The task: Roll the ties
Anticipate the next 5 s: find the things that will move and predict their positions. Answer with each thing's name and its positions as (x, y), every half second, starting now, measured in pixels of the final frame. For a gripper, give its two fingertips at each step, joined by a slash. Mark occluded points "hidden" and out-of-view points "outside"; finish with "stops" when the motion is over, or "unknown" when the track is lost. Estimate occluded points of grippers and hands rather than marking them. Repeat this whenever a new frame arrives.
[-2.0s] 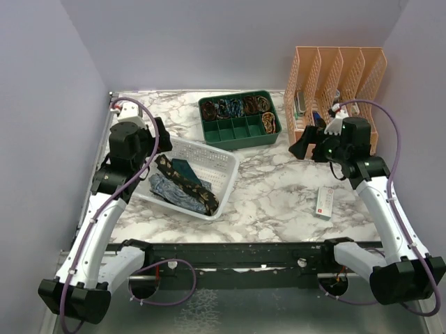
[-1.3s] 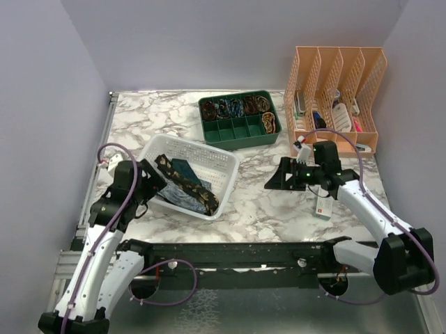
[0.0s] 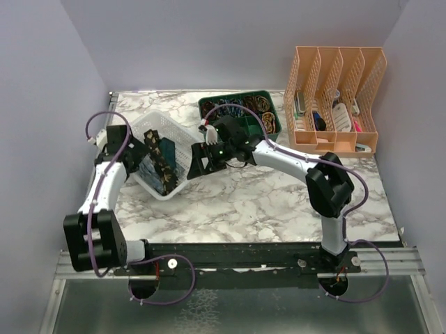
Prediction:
white plastic basket: (162, 154) (159, 125) (162, 125) stops
blue-grey patterned tie: (153, 170) (148, 136) (149, 136) (149, 136) (149, 136) (149, 135) (146, 133) (144, 126) (140, 111) (146, 127) (146, 126)
black and gold tie: (160, 163) (161, 131) stops
dark teal tie: (167, 153) (171, 126) stops
robot's left gripper: (131, 171)/(146, 153) (129, 141)/(146, 127) (125, 137)/(143, 124) (139, 119)/(154, 111) (137, 121)/(151, 115) (134, 121)/(150, 117) (141, 121)/(142, 121) (133, 103)/(133, 103) (119, 81)/(132, 76) (136, 121)/(151, 114) (134, 123)/(147, 118)
robot's right gripper: (188, 178)/(203, 174) (173, 163)/(189, 160) (212, 160)/(233, 155) (243, 165)/(265, 163) (250, 171)/(273, 169) (250, 179)/(273, 177) (249, 179)/(271, 177) (247, 179)/(270, 177) (245, 181)/(268, 179) (244, 182)/(267, 179) (244, 185)/(266, 182)

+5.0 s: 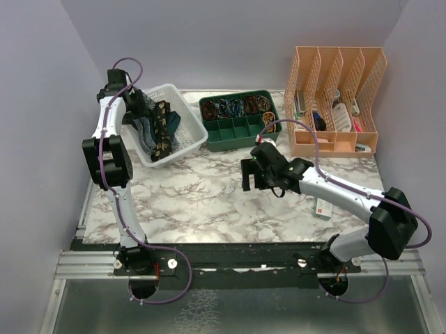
blue-grey patterned tie: (146, 126) (146, 126) (146, 126) (145, 127) (145, 129) (144, 121) (143, 104) (167, 100) (234, 146) (234, 155) (234, 164)
dark teal tie: (167, 125) (166, 125) (164, 125) (164, 126) (163, 126) (160, 126) (155, 127) stops
robot's left gripper: (133, 123)/(147, 118) (141, 128)/(144, 127) (134, 121)/(142, 119) (136, 130)/(146, 127) (143, 132)/(143, 132) (134, 106)/(134, 106) (127, 69)/(127, 69) (167, 57)/(167, 57) (263, 126)/(263, 126) (234, 187)/(234, 187) (225, 188)/(225, 188)
robot's right gripper: (244, 185)/(266, 182) (243, 185)/(266, 182) (244, 185)/(266, 182) (244, 186)/(267, 182) (245, 188)/(268, 184) (245, 188)/(268, 184) (246, 175)/(269, 174) (255, 165)/(278, 166) (308, 141)/(327, 153) (300, 169)/(316, 181) (295, 193)/(312, 209)

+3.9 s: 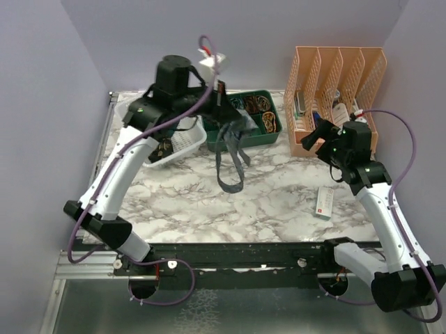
blue-grey patterned tie: (233, 144) (234, 153) (234, 162) (234, 171) (235, 180) (235, 189) (236, 198) (239, 186) (251, 187) (259, 188) (259, 186)
robot's left gripper: (241, 115)/(241, 115) (246, 181)/(246, 181) (225, 187)/(225, 187) (232, 193)/(232, 193) (217, 190)/(217, 190) (214, 191)/(214, 191) (211, 188)/(211, 188) (212, 186)/(212, 186) (257, 179)/(257, 179) (224, 172)/(244, 182) (200, 218)/(221, 212)
robot's right gripper: (302, 140)/(322, 152) (307, 157)/(325, 169) (293, 190)/(309, 205) (313, 171)/(329, 188) (264, 180)/(278, 175) (248, 185)/(252, 169) (243, 200)/(240, 189) (256, 176)/(257, 174) (296, 157)/(300, 156) (293, 165)/(311, 161) (287, 163)/(307, 169)

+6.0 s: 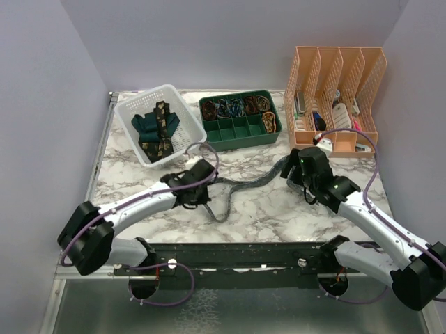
blue-grey patterned tie: (256, 184) (242, 182) (241, 184) (242, 184) (243, 184) (244, 184) (244, 186) (245, 187) (245, 186) (245, 186) (251, 185)
robot's left gripper: (204, 200)/(204, 200) (166, 168)/(169, 168) (143, 178)/(168, 169) (159, 181)/(183, 172) (154, 182)/(178, 171) (151, 189)/(173, 176) (151, 197)/(169, 181) (153, 193)/(166, 179) (151, 193)/(163, 183) (159, 189)/(159, 189) (159, 180)/(159, 180)
robot's right gripper: (284, 167)/(303, 173) (276, 174)/(295, 181) (275, 178)/(293, 192) (290, 166)/(296, 189) (292, 168)/(296, 189) (289, 178)/(290, 185) (292, 175)/(292, 175) (292, 171)/(292, 171) (293, 161)/(294, 162) (297, 157)/(305, 164) (301, 183)/(313, 195)

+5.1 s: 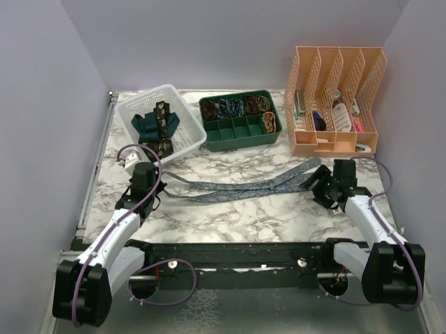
small white box: (337, 198) (352, 193) stops
robot's left gripper: (158, 179)/(158, 179) (158, 180)/(158, 180) (149, 188)/(158, 180) (153, 194)/(163, 184) (158, 200)/(163, 195) (161, 199)/(162, 198) (157, 199)/(165, 189) (141, 200)/(153, 180) (144, 210)/(154, 189) (144, 211)/(153, 189) (131, 192)/(146, 170)
robot's right gripper: (302, 186)/(314, 198) (326, 185)/(337, 202) (320, 164)/(330, 176) (240, 178)/(249, 172) (194, 189)/(199, 177) (185, 189)/(187, 183) (183, 185)/(183, 185) (184, 199)/(184, 198) (180, 206)/(181, 201) (176, 205)/(181, 194) (167, 195)/(170, 194)

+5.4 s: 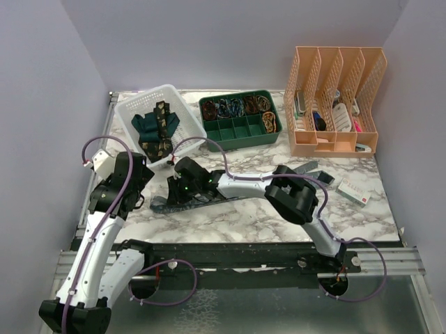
blue-grey patterned tie: (247, 189) (246, 189) (246, 190) (244, 191) (244, 191) (245, 191) (247, 191) (249, 190) (252, 188) (253, 185) (254, 183)
robot's left gripper: (124, 193)/(143, 173) (128, 193)/(148, 175) (134, 204)/(149, 184) (140, 214)/(152, 192) (146, 217)/(155, 197) (152, 214)/(160, 199) (156, 216)/(164, 206) (161, 212)/(161, 212) (161, 192)/(161, 192) (158, 180)/(158, 180) (162, 180)/(162, 180)
robot's right gripper: (168, 204)/(171, 203) (170, 198)/(174, 196) (163, 206)/(166, 205) (172, 205)/(177, 202) (259, 160)/(273, 162) (279, 165)/(293, 169) (284, 164)/(298, 169) (286, 165)/(300, 170) (302, 167)/(312, 173) (307, 165)/(315, 172) (308, 167)/(316, 171)

